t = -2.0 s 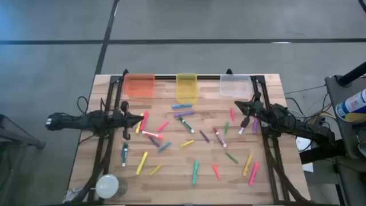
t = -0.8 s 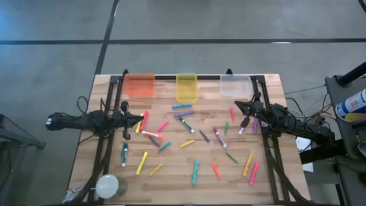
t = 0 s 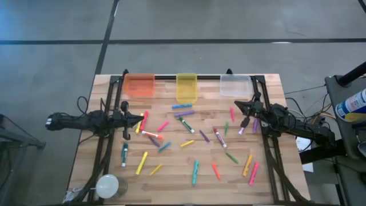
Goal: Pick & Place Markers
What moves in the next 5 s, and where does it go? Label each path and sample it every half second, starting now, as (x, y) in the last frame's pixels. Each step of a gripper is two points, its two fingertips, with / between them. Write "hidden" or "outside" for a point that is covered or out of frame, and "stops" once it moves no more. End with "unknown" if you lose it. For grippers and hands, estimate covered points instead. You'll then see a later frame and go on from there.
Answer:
robot's right gripper: (235, 102)/(235, 102) (235, 102)/(235, 102) (236, 100)/(236, 100) (238, 99)/(238, 99) (231, 102)/(231, 102) (230, 103)/(230, 103) (232, 115)/(236, 114) (230, 117)/(231, 116) (226, 101)/(227, 101) (232, 83)/(233, 83) (232, 86)/(233, 84)

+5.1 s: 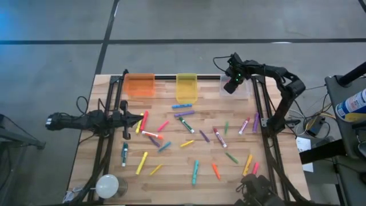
robot's left gripper: (145, 118)/(145, 118) (143, 116)/(143, 116) (141, 110)/(141, 110) (138, 102)/(138, 102) (142, 103)/(142, 103) (144, 107)/(146, 110) (144, 115)/(147, 117) (146, 117)/(149, 120) (143, 112)/(146, 114) (144, 111)/(148, 114) (146, 114)/(148, 115)
robot's right gripper: (231, 86)/(233, 84) (233, 85)/(234, 84) (229, 86)/(230, 86) (227, 83)/(227, 83) (222, 88)/(222, 88) (221, 88)/(221, 88) (220, 88)/(220, 88) (217, 95)/(217, 95) (215, 102)/(215, 102) stops

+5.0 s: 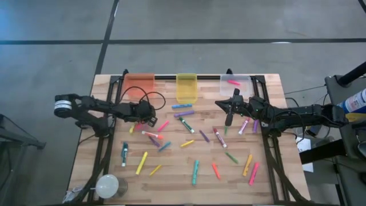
pink highlighter: (142, 120) (160, 107) (179, 94) (186, 89) (186, 91) (187, 92) (188, 92) (191, 92) stops
yellow highlighter: (136, 123) (125, 121) (120, 119) stops
robot's left gripper: (146, 114)/(148, 115) (162, 98)/(164, 99) (181, 82)/(182, 83) (187, 79)/(189, 80) (185, 83)/(187, 83) (179, 78)/(183, 79) (171, 96)/(171, 96) (164, 108)/(164, 108) (166, 106)/(166, 106) (168, 103)/(168, 103) (169, 107)/(169, 107)
robot's right gripper: (215, 102)/(215, 102) (215, 102)/(215, 102) (215, 102)/(215, 102) (215, 102)/(215, 102) (215, 102)/(215, 102) (215, 105)/(215, 105) (215, 107)/(215, 107) (219, 121)/(219, 121) (221, 130)/(222, 127) (220, 136)/(222, 132) (216, 139)/(217, 137)

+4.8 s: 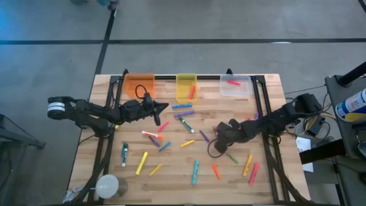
maroon and white marker: (220, 137) (210, 133) (199, 130) (192, 129) (191, 132) hidden hidden hidden hidden hidden (143, 84)
robot's left gripper: (169, 104)/(169, 104) (169, 108)/(169, 109) (179, 121)/(179, 125) (192, 127)/(192, 131) (194, 129)/(193, 132) (181, 109)/(181, 111) (151, 81)/(152, 82) (149, 80)/(150, 81) (148, 80)/(149, 83) (153, 87)/(154, 88) (171, 111)/(171, 111)
robot's right gripper: (218, 138)/(220, 135) (214, 138)/(215, 136) (198, 129)/(198, 127) (191, 132)/(191, 130) (190, 134)/(190, 131) (190, 133)/(191, 127) (190, 132)/(191, 127) (191, 132)/(191, 128) (191, 132)/(191, 128) (192, 133)/(192, 132) (203, 138)/(203, 136)

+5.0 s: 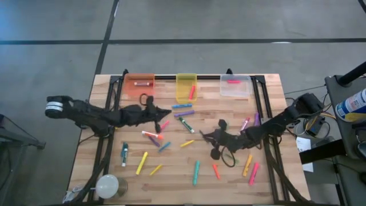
purple crayon: (204, 136) (204, 136) (205, 136) (208, 135) hidden hidden (233, 85) stops
robot's left gripper: (171, 111)/(171, 111) (166, 112)/(166, 112) (166, 112)/(166, 112) (166, 114)/(166, 114) (167, 113)/(167, 113) (166, 110)/(166, 110) (162, 100)/(162, 101) (164, 103)/(164, 103) (165, 109)/(165, 109) (158, 116)/(159, 118) (156, 141)/(158, 145)
robot's right gripper: (203, 138)/(203, 136) (200, 140)/(202, 135) (203, 139)/(204, 137) (211, 126)/(212, 125) (232, 86)/(233, 85) (236, 85)/(237, 84) (232, 88)/(233, 87) (231, 83)/(233, 81) (223, 93)/(223, 93) (220, 98)/(220, 98) (220, 97)/(220, 97)

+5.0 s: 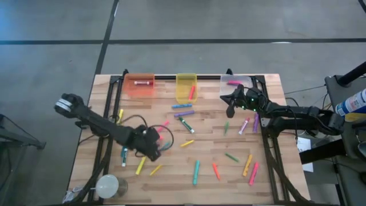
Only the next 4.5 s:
yellow highlighter: (142, 163) (142, 163) (141, 163) (141, 151) (140, 113) (144, 94) (150, 90) (158, 87) (170, 89) (183, 90)
robot's left gripper: (156, 141)/(158, 145) (146, 152)/(150, 156) (142, 155)/(145, 159) (144, 148)/(145, 150) (148, 104)/(148, 106) (144, 89)/(145, 91) (149, 84)/(149, 86) (167, 86)/(168, 87) (186, 80)/(187, 80) (187, 83)/(188, 84)
robot's right gripper: (220, 97)/(220, 97) (219, 101)/(219, 101) (219, 101)/(219, 101) (219, 101)/(219, 101) (216, 86)/(216, 86) (216, 78)/(216, 78) stops

